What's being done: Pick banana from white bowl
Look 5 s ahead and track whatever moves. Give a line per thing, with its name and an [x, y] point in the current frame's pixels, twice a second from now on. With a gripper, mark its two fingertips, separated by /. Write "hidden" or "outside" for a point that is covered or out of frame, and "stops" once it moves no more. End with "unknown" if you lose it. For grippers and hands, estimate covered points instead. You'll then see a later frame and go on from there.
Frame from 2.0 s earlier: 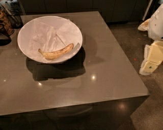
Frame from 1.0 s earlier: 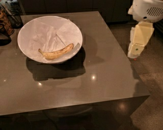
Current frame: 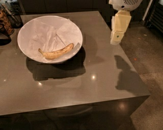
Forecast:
robot gripper: [114, 44]/[110, 3] [102, 43]/[97, 8] [96, 42]/[90, 10] [92, 41]/[84, 9] [84, 40]/[73, 7] [78, 39]/[65, 7] [74, 39]/[61, 8] [68, 39]/[58, 16] [62, 40]/[55, 25] [61, 44]/[54, 31] [60, 47]/[54, 37]

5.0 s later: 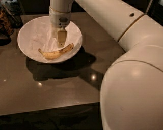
spotted yellow banana: [57, 53] [57, 53] [57, 53] [57, 53] [57, 53] [57, 53] [56, 53] [56, 49] [56, 46] [56, 45] [56, 47]
robot gripper: [60, 47]/[54, 37] [60, 52]/[54, 42] [60, 55]/[55, 46] [60, 57]/[55, 49] [61, 57]/[56, 50] [61, 57]/[56, 51] [61, 57]/[57, 52] [60, 55]/[57, 48] [60, 52]/[57, 45] [60, 51]/[57, 44] [60, 54]/[57, 46]

